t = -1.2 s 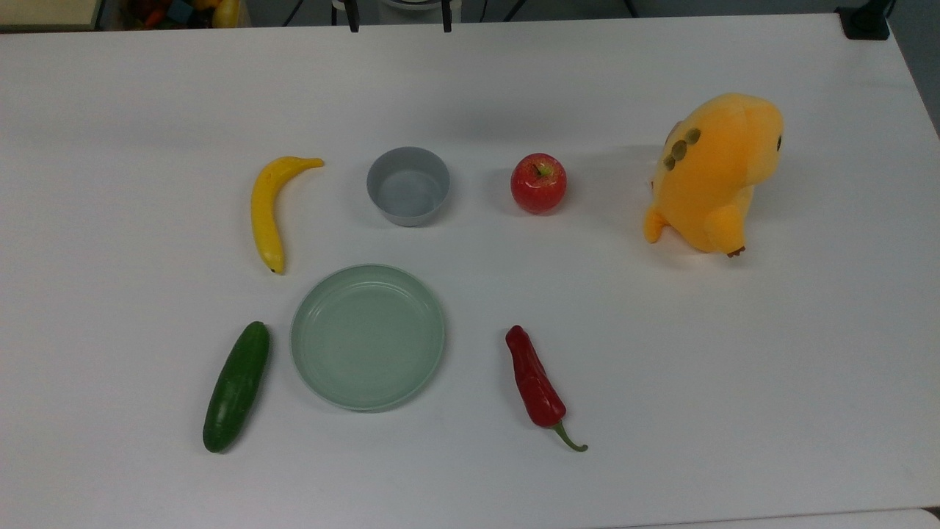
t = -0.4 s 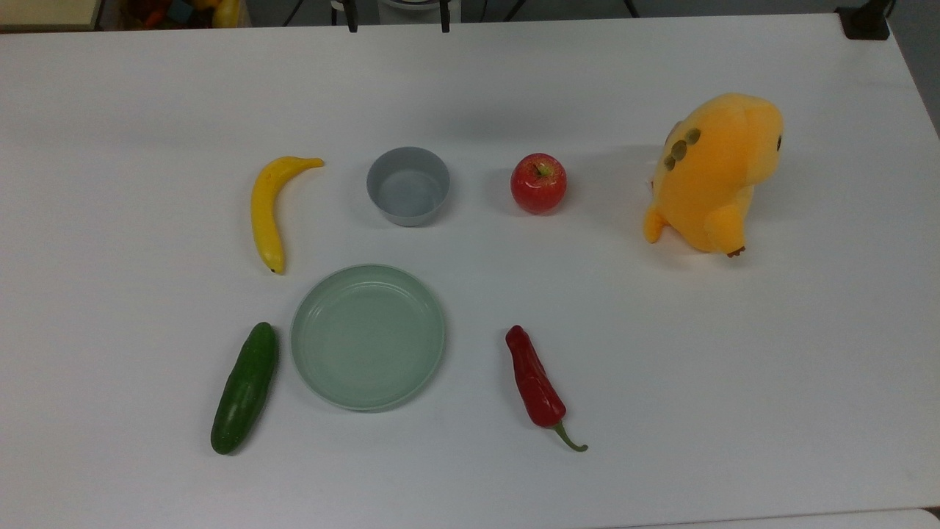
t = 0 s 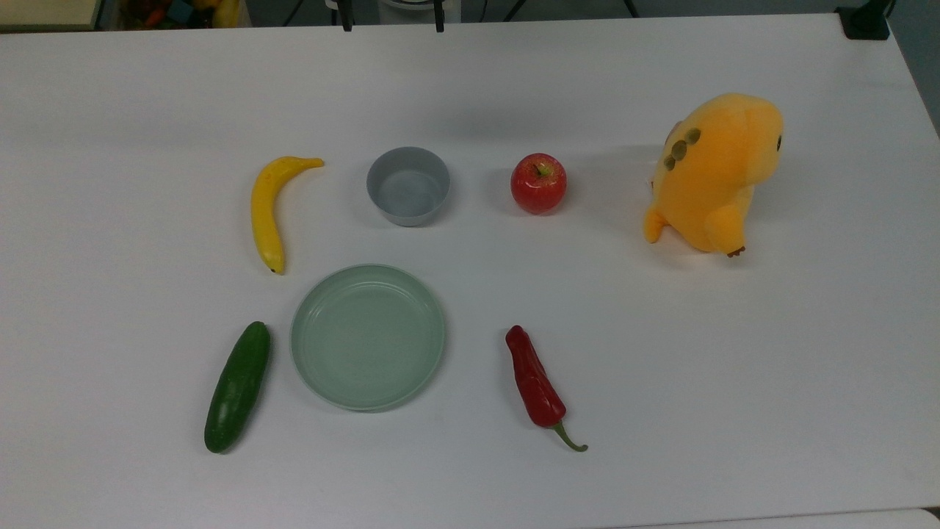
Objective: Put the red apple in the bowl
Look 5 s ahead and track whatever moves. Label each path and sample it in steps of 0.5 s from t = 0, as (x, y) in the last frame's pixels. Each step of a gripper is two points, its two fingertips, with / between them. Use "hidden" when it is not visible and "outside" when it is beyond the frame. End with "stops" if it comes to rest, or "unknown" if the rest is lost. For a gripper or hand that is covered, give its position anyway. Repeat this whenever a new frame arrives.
gripper: (353, 24)/(437, 24) (389, 41)/(468, 38) (438, 56)/(510, 48) (477, 100)/(542, 88) (495, 147)/(558, 134) (509, 168)/(570, 156) (511, 177)/(570, 165) (512, 182)/(565, 169) (511, 184)/(563, 171) stops

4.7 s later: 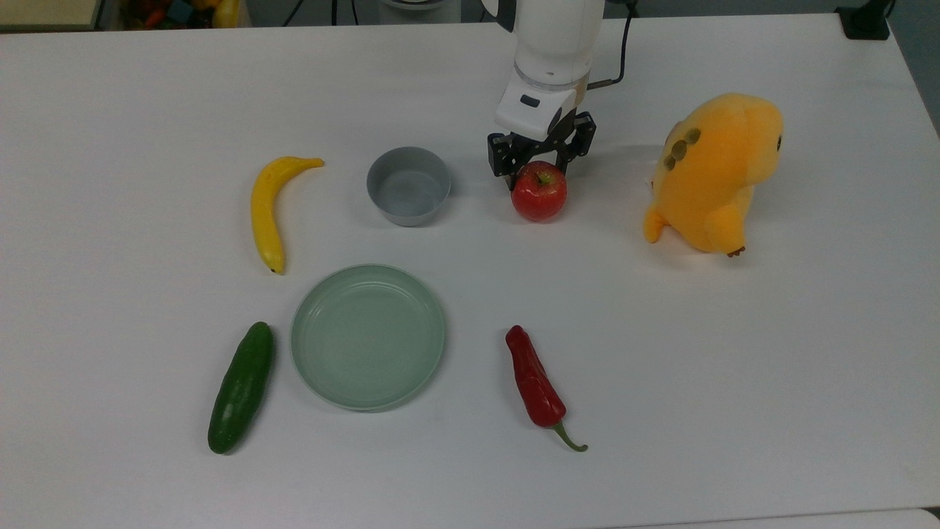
red apple: (539, 191) (535, 182) (502, 139) (448, 75) (417, 53) (410, 97) (407, 155) (409, 179) stops
gripper: (514, 186)/(557, 175) (514, 181)/(560, 171) (477, 130)/(530, 124) (401, 48)/(462, 43) (390, 37)/(450, 29) (378, 88)/(433, 78) (380, 148)/(431, 140) (384, 175)/(432, 168) (378, 173)/(436, 169) (369, 146)/(435, 146) (331, 33)/(412, 33)

